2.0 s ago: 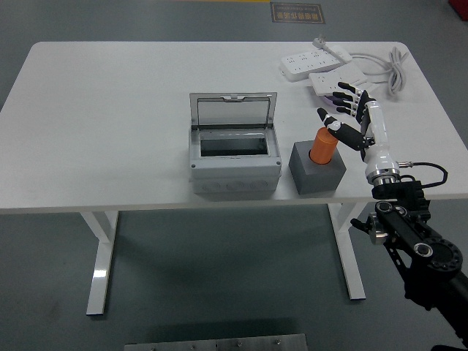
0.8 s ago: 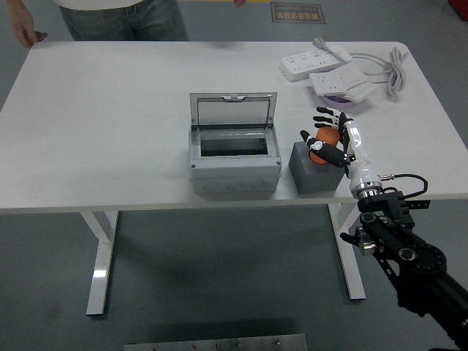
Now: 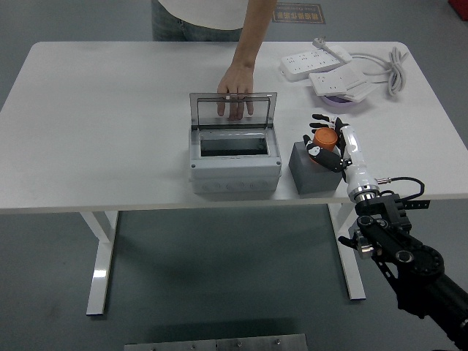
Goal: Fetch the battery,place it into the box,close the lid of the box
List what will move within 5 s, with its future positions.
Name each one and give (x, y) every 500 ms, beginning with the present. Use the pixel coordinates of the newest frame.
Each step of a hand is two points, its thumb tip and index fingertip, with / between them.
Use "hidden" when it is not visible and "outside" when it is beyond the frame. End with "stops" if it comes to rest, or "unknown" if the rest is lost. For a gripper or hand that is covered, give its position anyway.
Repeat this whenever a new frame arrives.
orange cylindrical battery: (322, 146) (322, 146) (322, 146) (325, 151) (324, 151) (326, 132) (321, 99) (297, 99) (262, 117) (239, 128) (231, 137)
five-fingered robot hand: (305, 136)/(313, 116) (306, 137)/(312, 117) (305, 137)/(310, 119) (312, 140)/(309, 130) (312, 140)/(308, 130) (312, 119)/(309, 108) (301, 91)/(296, 80) (272, 93)/(266, 88) (239, 119)/(233, 111) (219, 132)/(211, 124) (211, 144)/(204, 135)
human hand on the right: (219, 97)/(221, 115) (219, 102)/(219, 121) (221, 100)/(227, 105) (208, 94)/(208, 103) (218, 97)/(222, 121) (217, 88)/(222, 121) stops

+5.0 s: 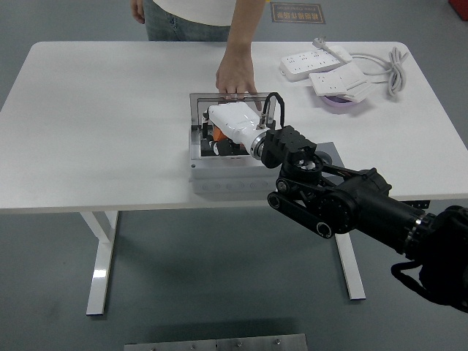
orange cylindrical battery: (231, 137) (233, 137) (237, 140) (236, 139) (229, 140) (220, 148) stops
five-fingered robot hand: (211, 144)/(204, 135) (213, 144)/(206, 136) (217, 147)/(211, 139) (214, 144)/(209, 136) (205, 137)/(202, 127) (204, 136)/(202, 124) (213, 115)/(213, 102) (234, 78)/(238, 66) (222, 63)/(242, 51) (210, 91)/(230, 74) (205, 99)/(224, 81)

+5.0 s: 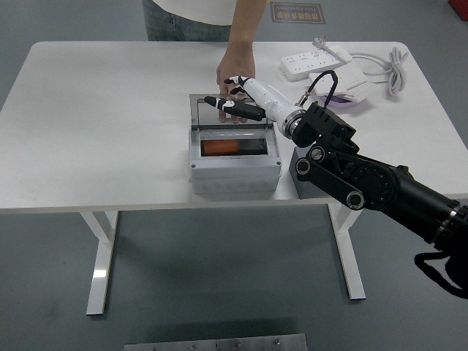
transparent hinged box lid: (233, 111) (233, 117) (233, 126) (233, 129) (234, 144) stops
five-fingered robot hand: (205, 99)/(224, 81) (203, 105)/(223, 88) (200, 110)/(220, 98) (200, 115)/(220, 102) (202, 119)/(221, 108) (240, 87)/(255, 79) (329, 48)/(325, 49) (431, 22)/(413, 26) (444, 37)/(441, 32) (426, 49)/(436, 34) (422, 57)/(436, 35)
human hand on the right: (218, 85)/(222, 121) (218, 85)/(222, 121) (216, 87)/(222, 120) (216, 87)/(222, 121) (216, 87)/(222, 122) (189, 62)/(195, 84) (145, 21)/(154, 25) outside outside outside outside

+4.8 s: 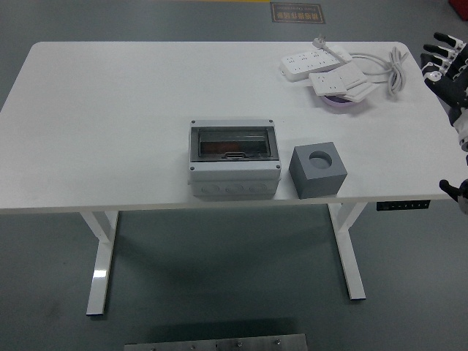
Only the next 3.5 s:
five-fingered robot hand: (423, 56)/(434, 35) (421, 59)/(438, 34) (419, 61)/(441, 32) (422, 57)/(443, 31) (423, 55)/(444, 30) (422, 54)/(443, 29) stops

